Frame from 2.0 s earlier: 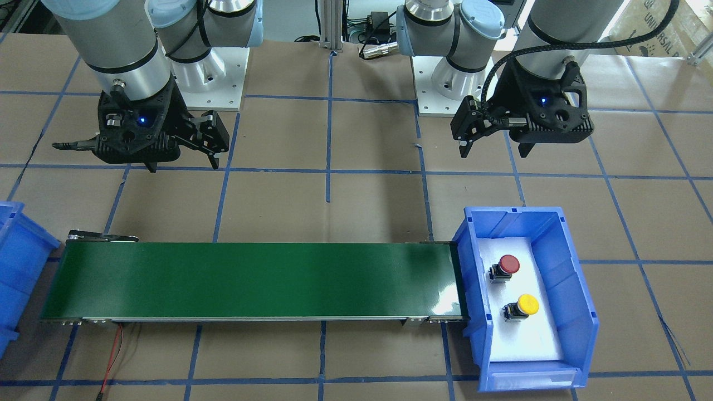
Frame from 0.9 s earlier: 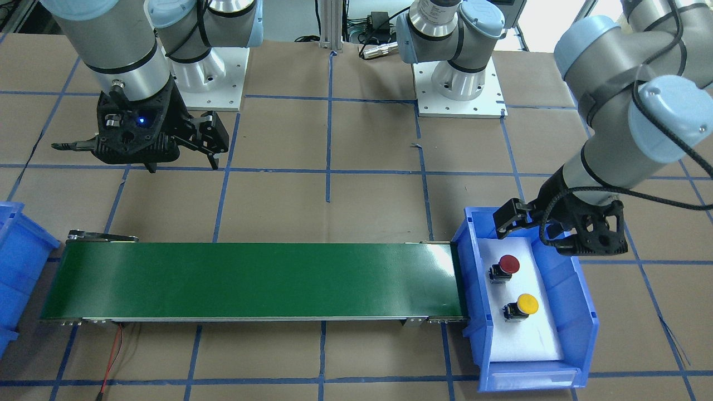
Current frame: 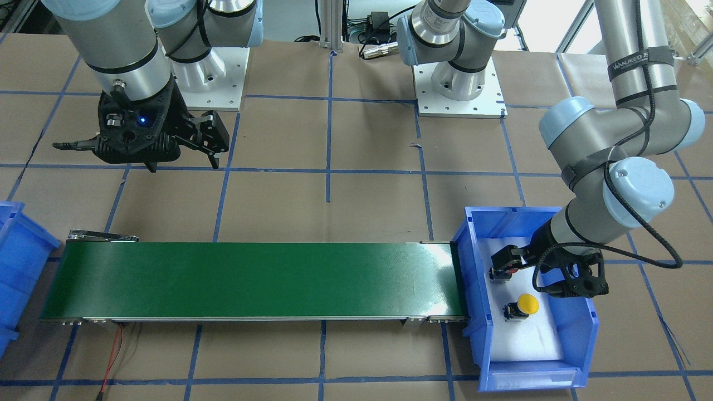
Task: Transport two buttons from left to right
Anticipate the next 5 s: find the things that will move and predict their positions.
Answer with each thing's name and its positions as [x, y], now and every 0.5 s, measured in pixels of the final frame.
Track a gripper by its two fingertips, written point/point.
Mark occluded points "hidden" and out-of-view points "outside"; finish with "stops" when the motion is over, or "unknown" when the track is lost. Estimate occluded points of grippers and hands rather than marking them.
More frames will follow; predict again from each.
red push button: [504, 268] [510, 268] [520, 268] [529, 268] [485, 273] [432, 278] [409, 279] [406, 279] [398, 278] [389, 278] [381, 277]
robot's left gripper: [538, 270]/[497, 272] [532, 265]/[493, 268] [517, 266]/[499, 267] [534, 265]/[516, 266] [495, 259]/[476, 261] [431, 273]/[412, 274] [423, 274]/[405, 275] [432, 267]/[396, 270] [477, 273]/[427, 279] [578, 295]/[532, 303] [558, 303]/[518, 310]

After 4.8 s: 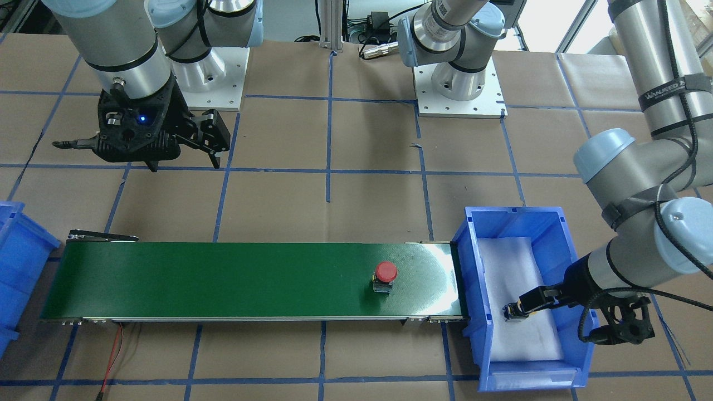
red push button: [383, 277] [377, 277] [372, 277] [365, 277] [357, 277] [351, 277] [345, 277] [338, 277] [331, 277] [324, 277] [317, 277]
yellow push button: [521, 307] [522, 308] [523, 309] [502, 298] [473, 282] [440, 280] [415, 281] [409, 279] [404, 276] [397, 276] [390, 276]
robot's left gripper: [565, 303]/[524, 309] [547, 304]/[509, 309] [529, 309]/[511, 311] [541, 312]/[524, 313] [494, 285]/[475, 286] [435, 275]/[417, 274] [425, 281]/[408, 281] [437, 279]/[408, 279] [469, 269]/[418, 269] [542, 196]/[482, 198] [533, 142]/[477, 143]

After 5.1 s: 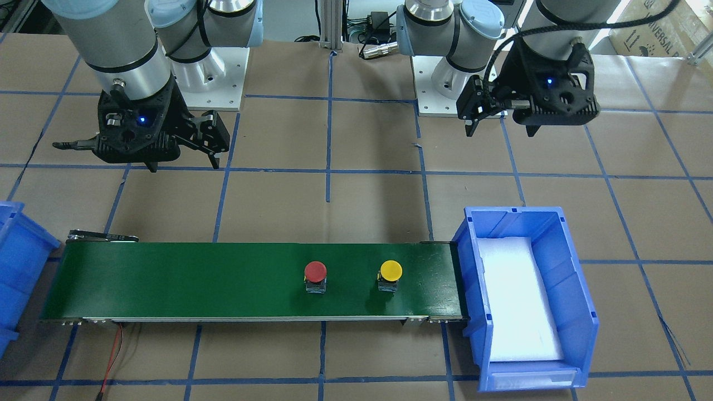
red push button: [315, 277] [309, 277] [303, 277] [295, 277] [288, 277] [281, 277] [273, 277] [264, 277] [256, 277] [249, 277] [242, 277]
yellow push button: [389, 276] [383, 276] [377, 275] [370, 275] [363, 275] [355, 275] [348, 275] [340, 275] [332, 275] [325, 275] [318, 275]
robot's left gripper: [524, 134]/[469, 134] [511, 135]/[456, 133] [528, 150]/[473, 151] [537, 149]/[483, 152] [535, 151]/[481, 154] [536, 156]/[483, 160] [537, 154]/[484, 159] [537, 151]/[484, 156] stops
robot's right gripper: [215, 165]/[158, 168] [215, 165]/[158, 168] [215, 165]/[158, 168] [215, 165]/[158, 167] [214, 164]/[157, 166] [212, 161]/[155, 164] [198, 165]/[139, 173] [129, 171]/[68, 192] [87, 209]/[44, 253] [78, 258]/[60, 306] [100, 254]/[88, 300]

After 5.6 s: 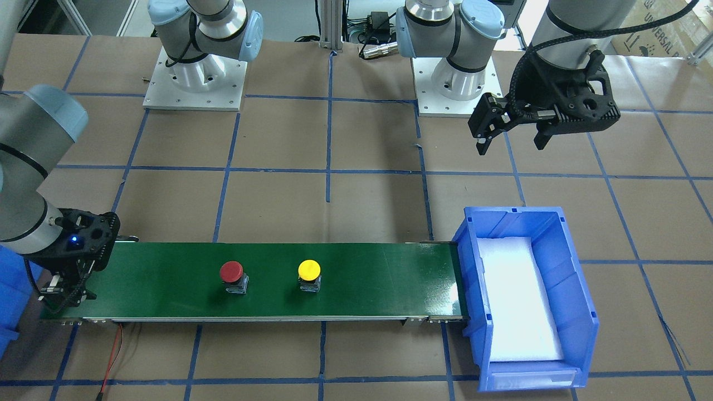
red push button: [234, 277] [228, 277] [221, 277] [214, 277] [207, 277] [200, 277] [192, 277] [184, 277] [178, 277] [171, 277] [164, 277]
yellow push button: [310, 275] [303, 275] [297, 275] [291, 275] [284, 275] [276, 275] [268, 275] [261, 275] [255, 275] [249, 275] [241, 275]
robot's right gripper: [107, 252]/[92, 296] [108, 253]/[93, 296] [109, 253]/[93, 296] [108, 252]/[92, 297] [112, 252]/[96, 298] [112, 251]/[96, 296] [115, 247]/[99, 292] [116, 249]/[100, 293] [124, 254]/[108, 297] [134, 254]/[117, 297] [136, 254]/[120, 297]

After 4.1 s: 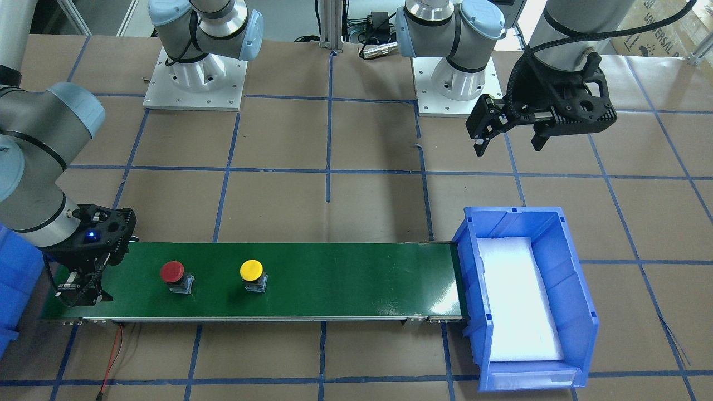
red push button: [176, 277] [169, 277] [162, 277] [155, 277] [147, 277] [140, 278] [133, 278] [126, 278] hidden hidden hidden
yellow push button: [254, 275] [247, 275] [239, 275] [232, 275] [224, 275] [217, 275] [210, 275] [203, 275] [196, 275] [189, 275] [182, 275]
robot's right gripper: [127, 255]/[110, 298] [135, 254]/[119, 297] [136, 254]/[120, 297] [138, 254]/[122, 297] [138, 254]/[122, 297] [138, 254]/[122, 297] [139, 254]/[123, 297] [138, 255]/[123, 297] [131, 271]/[124, 290] [67, 284]/[58, 302] outside

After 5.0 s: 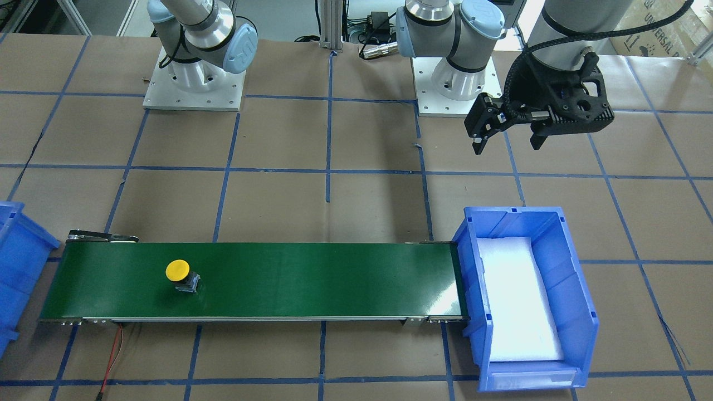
yellow push button: [183, 275] [176, 275] [169, 275] [162, 275] [154, 275] [147, 275] [141, 275] [136, 275] [129, 275] [120, 276] [111, 276]
robot's right gripper: outside outside outside outside outside [25, 268]/[1, 316] [73, 259]/[53, 304] [96, 262]/[80, 306] [107, 259]/[92, 302] [113, 257]/[98, 300] [114, 256]/[99, 299]

